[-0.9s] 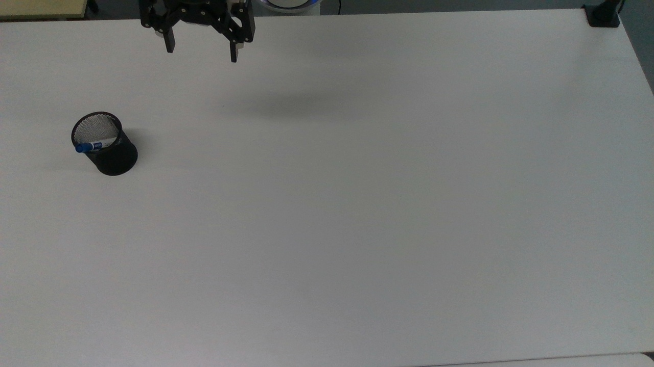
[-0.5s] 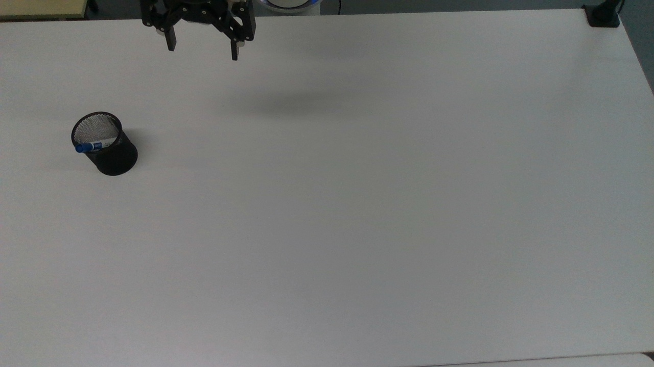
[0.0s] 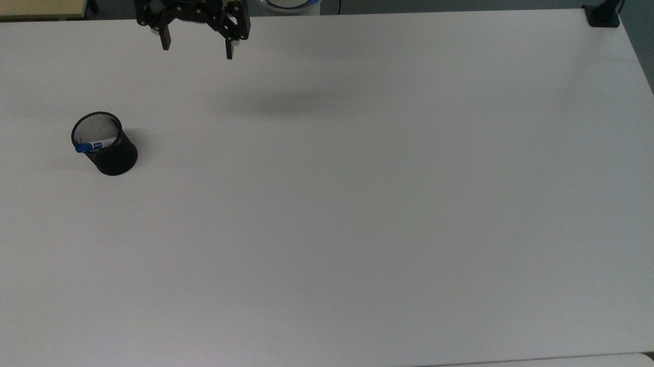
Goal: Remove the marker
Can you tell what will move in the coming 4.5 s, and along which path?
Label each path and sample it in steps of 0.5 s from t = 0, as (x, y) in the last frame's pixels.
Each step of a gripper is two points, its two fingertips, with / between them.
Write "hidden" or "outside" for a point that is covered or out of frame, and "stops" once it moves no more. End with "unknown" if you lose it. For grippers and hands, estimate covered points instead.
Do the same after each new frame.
blue and white marker: (100, 145) (100, 145) (100, 145) (100, 145) (100, 146) (86, 120) (101, 66) hidden hidden (228, 159)
gripper: (170, 48)/(227, 56) (106, 48)/(165, 52) (49, 97)/(104, 107) (50, 139)/(96, 152) (74, 157)/(82, 160) (60, 146)/(69, 149) (71, 68)/(80, 71) (200, 131)/(208, 131) (225, 172)/(233, 172) (209, 175)/(247, 179)

